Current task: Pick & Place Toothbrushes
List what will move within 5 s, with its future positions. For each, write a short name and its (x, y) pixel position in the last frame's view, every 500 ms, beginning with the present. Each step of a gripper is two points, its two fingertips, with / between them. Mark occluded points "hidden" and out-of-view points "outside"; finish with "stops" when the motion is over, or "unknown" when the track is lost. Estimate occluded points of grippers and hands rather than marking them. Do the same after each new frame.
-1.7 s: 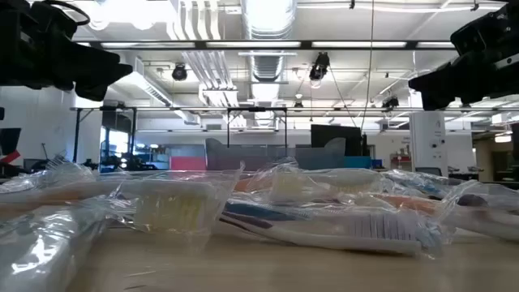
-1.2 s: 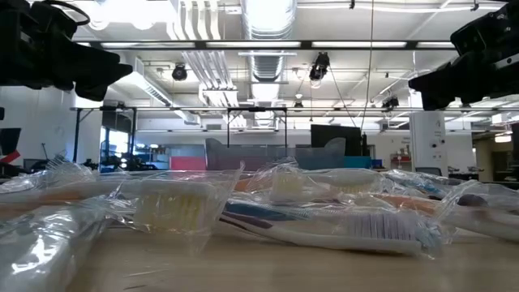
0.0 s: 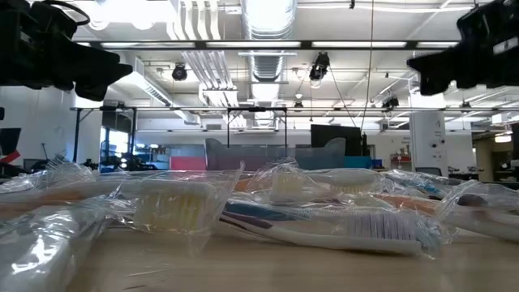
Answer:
robot's right gripper: (407, 59)/(407, 59) (387, 11)/(387, 11) (333, 29)/(333, 29) (336, 83)/(336, 83) (362, 103)/(363, 104) (388, 97)/(394, 104) (415, 112)/(419, 118) (426, 123)/(432, 130) (425, 150)/(430, 157) (430, 184)/(435, 187) (440, 203)/(442, 203)

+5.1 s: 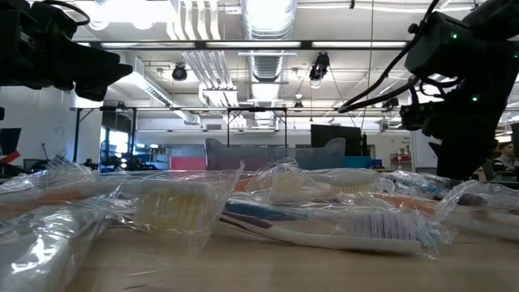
wrapped orange and white toothbrush: (436, 195) (414, 163) (391, 131) (369, 93) (344, 58) (329, 79) (317, 100) (314, 118) (323, 130) (330, 152) hidden
wrapped blue and white toothbrush: (425, 188) (405, 170) (385, 152) (384, 161) stops
robot's right gripper: (439, 201)/(441, 200) (424, 180)/(424, 180) (393, 136)/(393, 136) (372, 100)/(373, 100) (342, 65)/(343, 66) (327, 82)/(328, 82) (317, 106)/(318, 107) (303, 124)/(305, 125) (320, 132)/(322, 132) (322, 154)/(324, 155) (326, 162)/(328, 162)

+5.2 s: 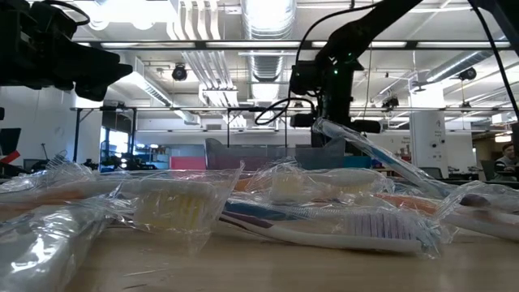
wrapped blue and white toothbrush: (384, 161) (384, 161) (384, 161) (384, 161) (384, 161) (384, 161) (384, 161) (384, 161) (385, 161) (394, 166) (389, 167)
translucent grey bin: (275, 164) (275, 164) (275, 164) (275, 164) (275, 164) (275, 164) (275, 164) (275, 164) (275, 164) (273, 164) (249, 164)
robot's right gripper: (328, 162)/(330, 163) (332, 167)/(335, 168) (328, 167)/(338, 168) (314, 147)/(327, 149) (298, 92)/(305, 95) (327, 62)/(328, 63) (371, 56)/(372, 57) (382, 100)/(386, 104) (378, 143)/(385, 145) (381, 171)/(389, 170) (385, 172)/(385, 172)

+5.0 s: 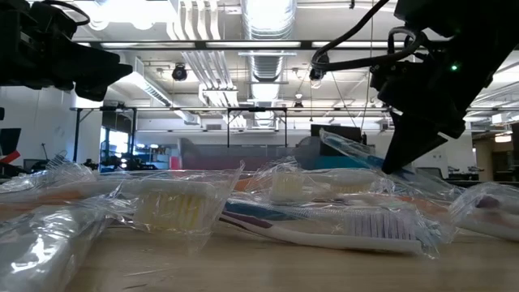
wrapped blue and white toothbrush: (389, 168) (381, 144) (308, 95) (277, 96) (274, 130) (272, 133) (270, 130) (272, 143) (277, 152) (265, 142) (277, 125)
translucent grey bin: (250, 164) (246, 164) (246, 164) (249, 164) (255, 164) (259, 164) (263, 164) (263, 164) (271, 164) stops
robot's right gripper: (384, 172)/(385, 172) (372, 137)/(373, 137) (298, 64)/(298, 65) (252, 111)/(253, 111) (272, 136)/(272, 136) (285, 147)/(286, 147) (266, 129)/(266, 129) (264, 141)/(264, 141) (278, 158)/(279, 158) (265, 144)/(265, 144) (273, 126)/(273, 126)

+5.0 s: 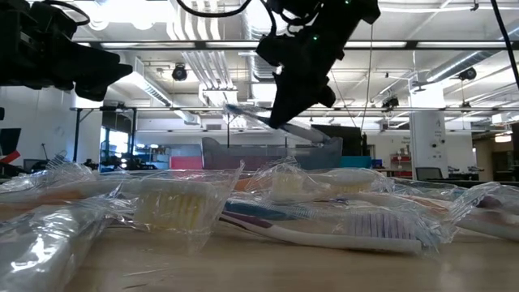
wrapped blue and white toothbrush: (277, 125) (279, 135) (278, 163) (276, 171) stops
robot's right gripper: (273, 126)/(273, 126) (275, 135)/(275, 135) (270, 173)/(270, 173) (268, 171)/(274, 172) (246, 142)/(252, 144) (280, 108)/(281, 108) (326, 81)/(326, 82) (374, 68)/(374, 68) (402, 62)/(402, 63) (403, 74)/(403, 75) (402, 75)/(402, 75)

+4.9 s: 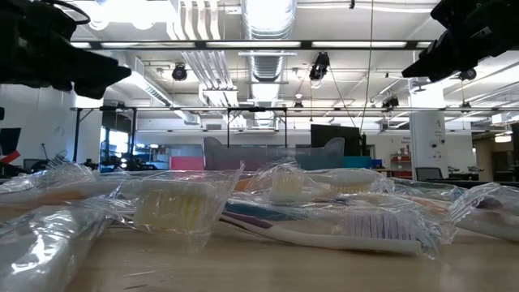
robot's left gripper: (130, 83)/(117, 77) (133, 72)/(126, 68) (123, 72)/(111, 74) (107, 106)/(88, 111) (89, 142)/(67, 148) (94, 166)/(71, 171) (85, 181)/(61, 185) (75, 192)/(57, 194) (71, 192)/(64, 193) (67, 166)/(61, 167) (145, 120)/(143, 120)

